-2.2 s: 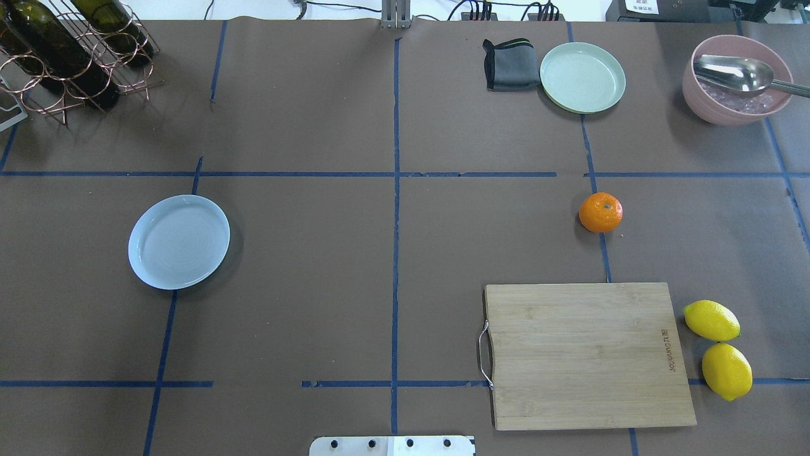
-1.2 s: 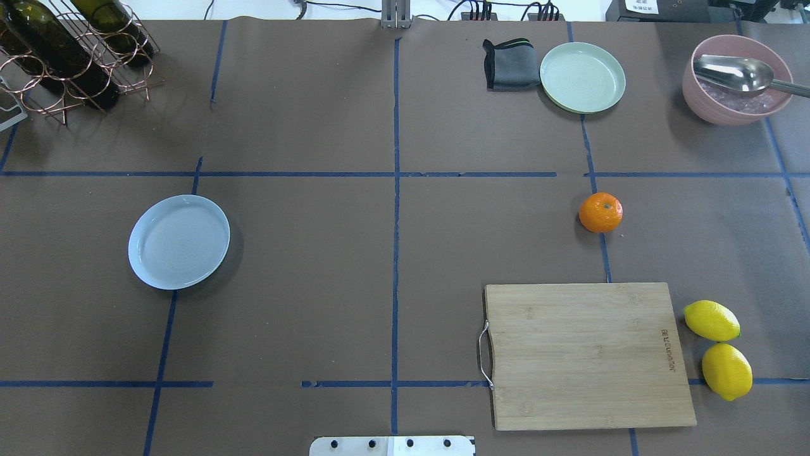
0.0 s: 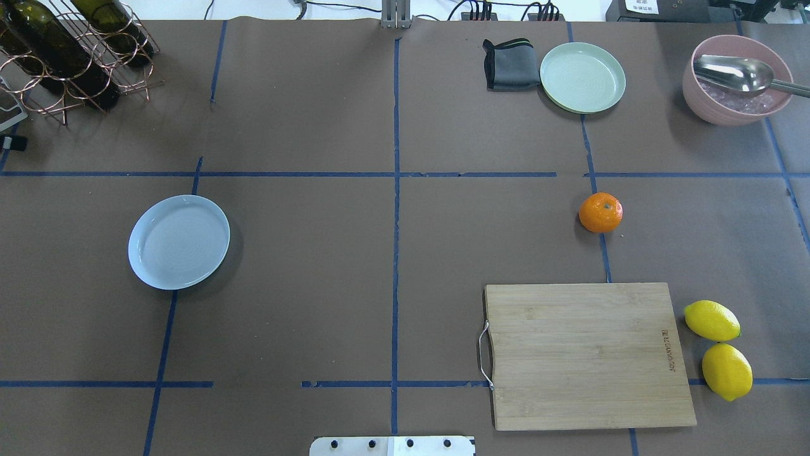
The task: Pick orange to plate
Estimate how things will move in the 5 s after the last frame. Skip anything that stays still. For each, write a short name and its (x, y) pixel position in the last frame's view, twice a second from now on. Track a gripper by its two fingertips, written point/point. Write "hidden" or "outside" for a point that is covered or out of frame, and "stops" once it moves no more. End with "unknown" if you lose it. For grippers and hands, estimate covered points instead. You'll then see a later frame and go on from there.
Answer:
light blue plate: (180, 242) (180, 242) (180, 242) (180, 241) (180, 240) (181, 238) (208, 226) (313, 185) (386, 206) (394, 217) (395, 220)
robot's left gripper: outside/(22, 142) (63, 181)/(95, 182) (108, 224)/(136, 221) (117, 236)/(142, 234) (123, 238)/(139, 236) (133, 236)/(134, 236) (168, 219)/(169, 218) (269, 179)/(270, 178) (340, 218)/(341, 217) (346, 233)/(350, 232) (297, 209)/(330, 206)

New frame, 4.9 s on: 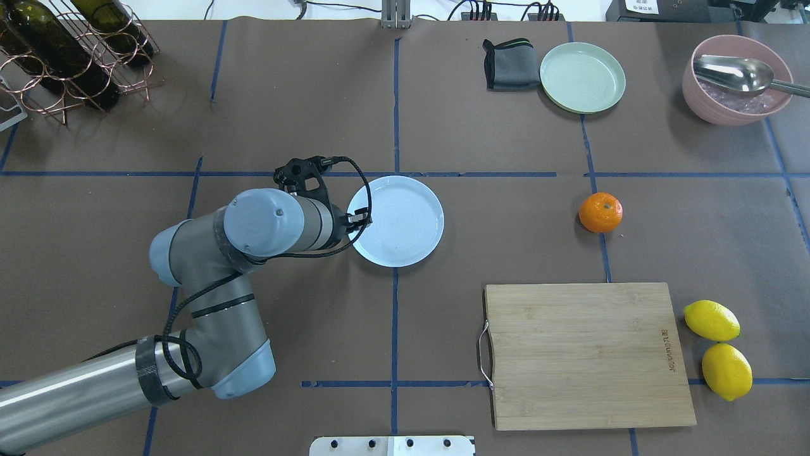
orange: (600, 213) (600, 213) (600, 213) (600, 213) (600, 213) (600, 213) (599, 213) (598, 213) (583, 209) (552, 200) (408, 197)
robot's left gripper: (309, 216)/(339, 212) (147, 121)/(196, 139) outside outside outside outside stops
robot's right gripper: outside outside outside (758, 173)/(797, 157) (693, 185)/(735, 171) (601, 198)/(643, 187) (578, 212)/(620, 201) (574, 220)/(615, 209) (560, 214)/(593, 205) (475, 193)/(511, 189) (385, 195)/(423, 195)

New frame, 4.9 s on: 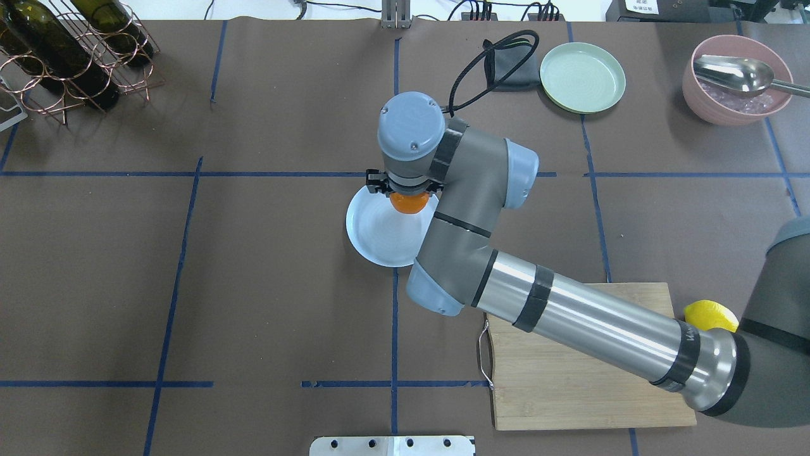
orange: (409, 195) (398, 213) stops
robot's right gripper: (391, 193)/(429, 193) (378, 213)/(414, 212) (370, 212)/(415, 211) (395, 171)/(445, 168) (555, 130)/(605, 117) (751, 136)/(802, 119) outside outside stops

